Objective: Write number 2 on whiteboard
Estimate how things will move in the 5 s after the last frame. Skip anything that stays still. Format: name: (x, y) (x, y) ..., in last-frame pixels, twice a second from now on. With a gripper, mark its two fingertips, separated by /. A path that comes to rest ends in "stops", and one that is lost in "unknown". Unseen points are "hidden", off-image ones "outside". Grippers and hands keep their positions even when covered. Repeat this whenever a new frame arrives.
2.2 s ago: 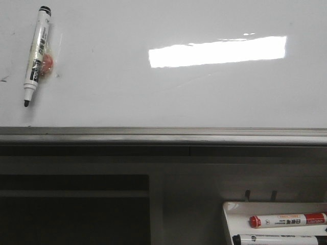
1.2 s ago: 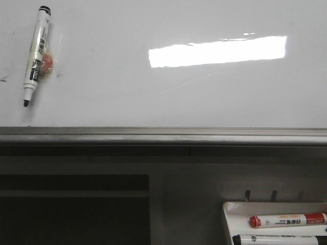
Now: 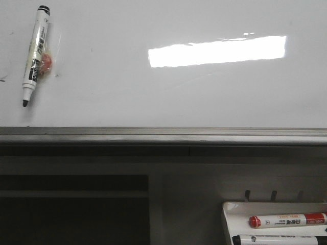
black whiteboard marker with taped red magnet: (37, 56) (37, 56) (37, 56) (37, 56) (37, 56) (37, 56) (42, 50) (54, 33) (76, 6) (97, 28) (101, 61)
left gripper: outside outside outside outside (38, 69)/(6, 51) (50, 77)/(20, 54) (55, 70)/(31, 54) (60, 56)/(41, 43) (81, 35)/(61, 11) (100, 57)/(81, 31) (102, 89)/(85, 64)
right gripper: outside outside outside outside outside outside outside outside outside (132, 28)/(117, 11) (102, 56)/(84, 32)

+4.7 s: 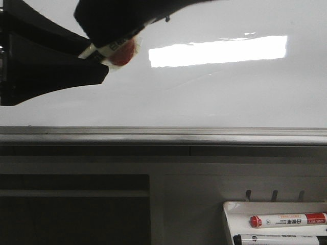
black whiteboard marker with taped red magnet: (105, 46) (99, 70) (99, 68) (98, 45) (99, 27) (119, 10) (135, 0) (142, 1) (153, 24) (169, 42) (192, 50)
left gripper: (106, 73)/(90, 47) (99, 100)/(82, 75) (98, 101)/(81, 75) (80, 66)/(46, 48) outside outside outside outside outside outside outside
right gripper: (98, 44)/(79, 18) (105, 64)/(88, 41) (116, 60)/(101, 39) (117, 38)/(105, 19) (116, 21)/(106, 3) (136, 7)/(126, 1) (151, 0)/(142, 0) (155, 0)/(148, 0) (167, 22)/(162, 14) (185, 39)/(180, 26) (209, 47)/(204, 34)

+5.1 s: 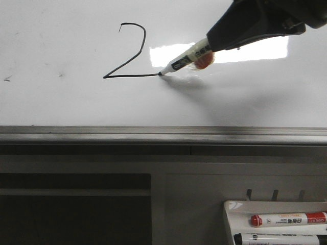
black whiteboard marker with taped red magnet: (197, 52) (171, 77) (110, 59) (96, 62) (71, 62) (43, 61) (16, 60) (23, 61) (29, 63) (34, 65) (37, 70)
left gripper: outside outside (77, 109)/(64, 58) (83, 113)/(60, 82) (69, 109)/(44, 86) (50, 104)/(24, 85) (31, 99)/(5, 84) (38, 92)/(13, 75) (46, 86)/(21, 67) (44, 84)/(22, 63) (28, 89)/(13, 66)
right gripper: (214, 49)/(208, 36) (197, 71)/(186, 53) (136, 50)/(122, 30) (122, 52)/(105, 30) outside outside outside outside outside outside outside

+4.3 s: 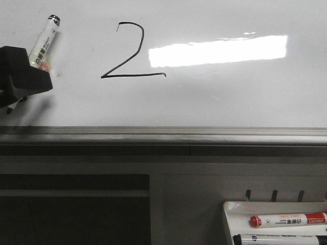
black whiteboard marker with taped red magnet: (33, 63) (36, 68) (38, 72) (40, 76) stops
left gripper: (51, 82)/(26, 61) (34, 87)/(16, 65) (18, 92)/(7, 69) (8, 89)/(1, 66) (24, 52)/(5, 36) (40, 15)/(9, 6) outside outside outside outside outside

